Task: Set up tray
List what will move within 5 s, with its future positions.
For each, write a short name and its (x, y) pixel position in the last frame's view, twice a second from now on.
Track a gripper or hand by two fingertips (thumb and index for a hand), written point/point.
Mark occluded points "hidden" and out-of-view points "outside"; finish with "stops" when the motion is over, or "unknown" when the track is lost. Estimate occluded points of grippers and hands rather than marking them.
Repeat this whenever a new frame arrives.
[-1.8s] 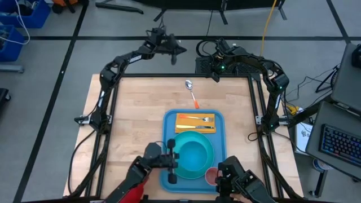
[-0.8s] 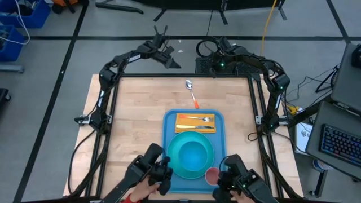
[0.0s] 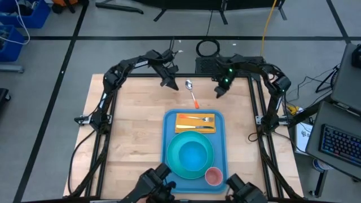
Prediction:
blue tray: (194, 151) (194, 151) (194, 151) (193, 151) (192, 152) (190, 153) (186, 152) (183, 153) stops
green plate: (191, 155) (191, 155) (191, 155) (190, 155) (189, 156) (186, 157) (183, 157) (179, 157) stops
turquoise bowl: (193, 156) (193, 156) (193, 156) (192, 157) (191, 157) (188, 158) (185, 158) stops
pink cup: (214, 176) (214, 176) (214, 176) (213, 177) (212, 177) (210, 178) (208, 176) stops
yellow napkin: (195, 123) (195, 123) (195, 123) (195, 123) (193, 124) (189, 125) (185, 124) (180, 124) stops
orange-handled fork: (196, 118) (196, 118) (196, 118) (195, 118) (194, 119) (190, 119) (185, 119) (180, 119) stops
table knife: (195, 127) (195, 127) (195, 127) (194, 127) (193, 128) (189, 128) (184, 128) (180, 129) stops
robot's right gripper: (218, 98)/(218, 98) (223, 106)/(224, 105) (220, 113)/(223, 112) (218, 115)/(219, 115) (217, 114)/(217, 114) (213, 115)/(213, 115) (208, 116)/(209, 116) (206, 116)/(206, 116) (205, 116)/(207, 115) (211, 115)/(213, 115) (213, 126)/(215, 125)

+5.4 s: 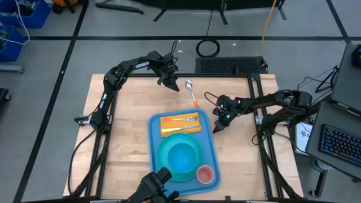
robot's right gripper: (213, 132)/(214, 131) (210, 134)/(211, 133) (207, 134)/(207, 134) (204, 133)/(204, 133) (200, 133)/(200, 133) (199, 120)/(199, 120) (202, 103)/(202, 103) (200, 92)/(200, 92) (194, 99)/(196, 96) (193, 97)/(196, 94) (196, 91)/(196, 91)

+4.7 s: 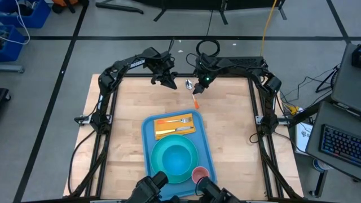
hand on the left: outside outside outside outside outside outside outside outside (147, 189)/(152, 180) (149, 182)/(154, 172) outside
hand on the right: outside outside outside outside (227, 196)/(230, 187) (224, 189)/(227, 179) (222, 185)/(225, 174) outside outside outside outside
robot's left gripper: (176, 88)/(175, 89) (176, 88)/(175, 89) (176, 89)/(175, 89) (176, 89)/(175, 89) (176, 89)/(175, 89) (176, 90)/(175, 90) (176, 90)/(175, 91) (176, 91)/(176, 92) (173, 72)/(173, 72) (165, 76)/(165, 76) (164, 82)/(164, 82)
robot's right gripper: (193, 94)/(195, 92) (196, 92)/(196, 92) (198, 98)/(198, 98) (198, 94)/(198, 94) (201, 81)/(201, 81) (196, 81)/(196, 81) (197, 80)/(197, 80) (199, 72)/(199, 72) (201, 82)/(201, 82) (201, 85)/(201, 85) (201, 85)/(201, 85)

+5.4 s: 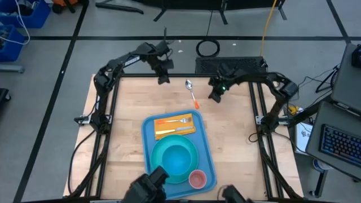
blue tray: (178, 155) (178, 155) (178, 155) (178, 155) (178, 155) (177, 155) (168, 156) stops
green plate: (174, 158) (174, 158) (174, 158) (174, 158) (174, 158) (173, 159) (164, 159) stops
turquoise bowl: (177, 160) (177, 160) (177, 160) (177, 160) (177, 160) (175, 160) (166, 161) stops
pink cup: (197, 179) (197, 179) (197, 179) (197, 179) (197, 179) (196, 180) (184, 182) (180, 183) stops
yellow napkin: (175, 126) (175, 126) (175, 126) (175, 126) (175, 126) (173, 126) (168, 127) stops
orange-handled fork: (174, 121) (174, 121) (174, 121) (174, 121) (174, 121) (173, 121) (168, 121) stops
table knife: (174, 130) (174, 130) (174, 130) (174, 130) (174, 130) (173, 130) (167, 131) stops
robot's left gripper: (169, 83)/(169, 83) (179, 112)/(179, 112) (180, 124)/(180, 124) (177, 129)/(177, 129) (179, 129)/(178, 129) (179, 130)/(179, 130) (179, 131)/(179, 131) (179, 133)/(179, 133) (180, 127)/(180, 128) stops
robot's right gripper: (208, 97)/(208, 97) (217, 119)/(217, 119) (218, 139)/(218, 139) (215, 147)/(215, 147) (210, 150)/(210, 150) (208, 150)/(208, 150) (200, 155)/(200, 155) (199, 155)/(199, 155) (202, 144)/(202, 144) (200, 118)/(200, 117) (198, 109)/(200, 103)

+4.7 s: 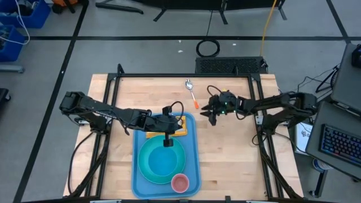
orange-handled spoon: (192, 94) (192, 94) (192, 94) (192, 94) (192, 94) (192, 93) (192, 92) (193, 92) (197, 98) (201, 103) (204, 108)
robot's left gripper: (183, 126)/(183, 127) (183, 128)/(183, 128) (182, 132)/(182, 132) (181, 132)/(182, 132) (182, 131)/(182, 131) (181, 131)/(181, 132) (181, 131)/(181, 131) (179, 131)/(179, 132) (182, 122)/(183, 123) (185, 111)/(188, 115) (192, 111)/(198, 123)
robot's right gripper: (200, 113)/(201, 110) (195, 105)/(198, 99) (191, 98)/(195, 93) (192, 96)/(195, 92) (191, 97)/(194, 93) (194, 95)/(195, 94) (195, 94)/(195, 94) (193, 92)/(193, 92) (197, 94)/(197, 94) (203, 100)/(203, 100) (203, 110)/(203, 110)

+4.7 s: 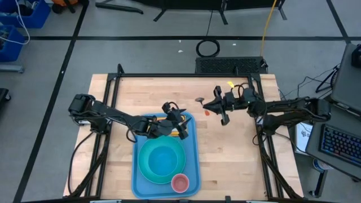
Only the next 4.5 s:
orange-handled spoon: (203, 105) (204, 111) (205, 116) (206, 116) (206, 116) (204, 115) (203, 114) (203, 116) (201, 116) (193, 114)
robot's left gripper: (187, 109)/(192, 117) (193, 113)/(198, 125) (198, 117)/(200, 126) (202, 118)/(204, 125) (203, 114)/(205, 121) (204, 116)/(205, 123) (205, 119)/(205, 120) (204, 119)/(204, 119) (201, 122)/(201, 122) (190, 118)/(190, 118)
robot's right gripper: (203, 106)/(203, 106) (204, 112)/(204, 112) (205, 115)/(205, 115) (206, 116)/(206, 116) (206, 116)/(206, 116) (203, 116)/(203, 116) (204, 116)/(204, 116) (203, 116)/(203, 116) (202, 117)/(202, 115) (202, 116)/(201, 111)

